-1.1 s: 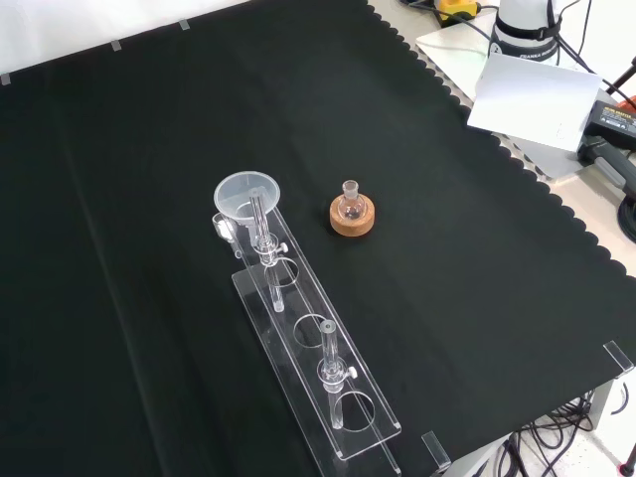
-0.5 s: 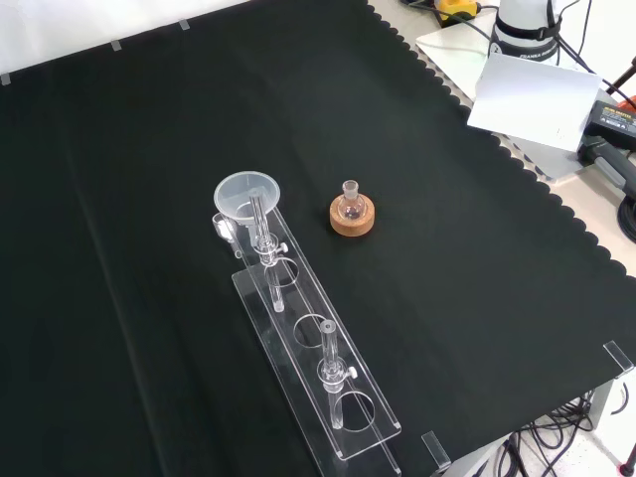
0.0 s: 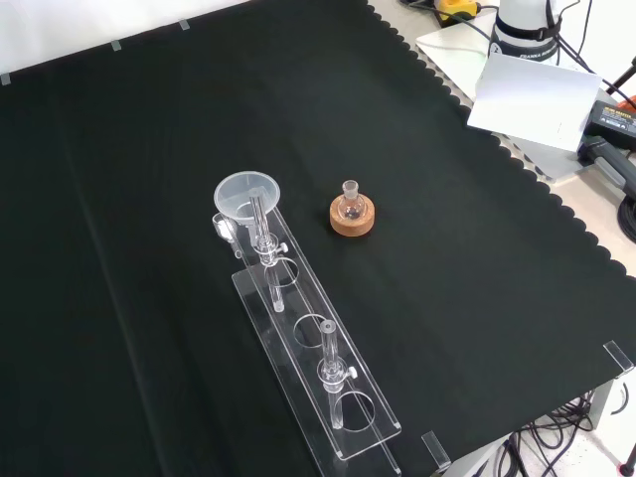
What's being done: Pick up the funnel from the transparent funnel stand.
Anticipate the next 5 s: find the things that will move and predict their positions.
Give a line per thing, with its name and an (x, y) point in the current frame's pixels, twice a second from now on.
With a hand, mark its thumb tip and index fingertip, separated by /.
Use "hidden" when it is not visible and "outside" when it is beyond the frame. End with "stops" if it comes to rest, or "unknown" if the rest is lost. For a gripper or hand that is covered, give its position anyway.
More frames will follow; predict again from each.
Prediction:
five-fingered robot hand: outside outside outside (271, 69)/(184, 53) (290, 126)/(189, 119) (297, 156)/(190, 154) (299, 181)/(189, 184) (300, 196)/(192, 205) (301, 200)/(195, 212) (301, 202)/(196, 215) (301, 206)/(199, 221)

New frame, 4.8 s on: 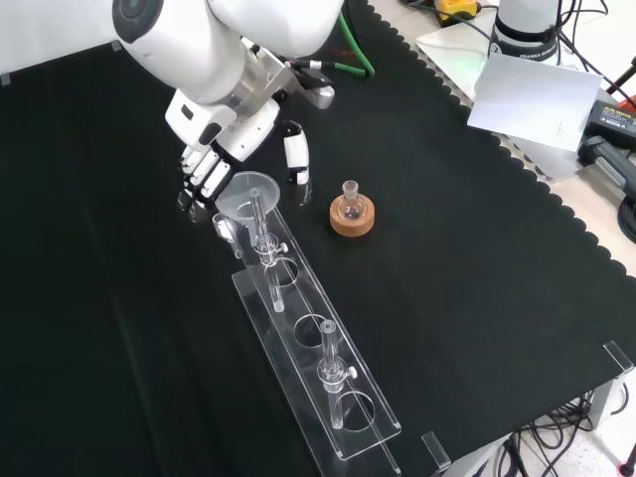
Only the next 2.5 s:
translucent plastic funnel: (246, 200) (246, 200) (246, 200) (244, 201) (246, 197) (248, 159)
five-fingered robot hand: (302, 205)/(199, 220) (299, 207)/(199, 224) (293, 207)/(198, 224) (289, 211)/(198, 227) (284, 208)/(206, 219) (287, 169)/(204, 168)

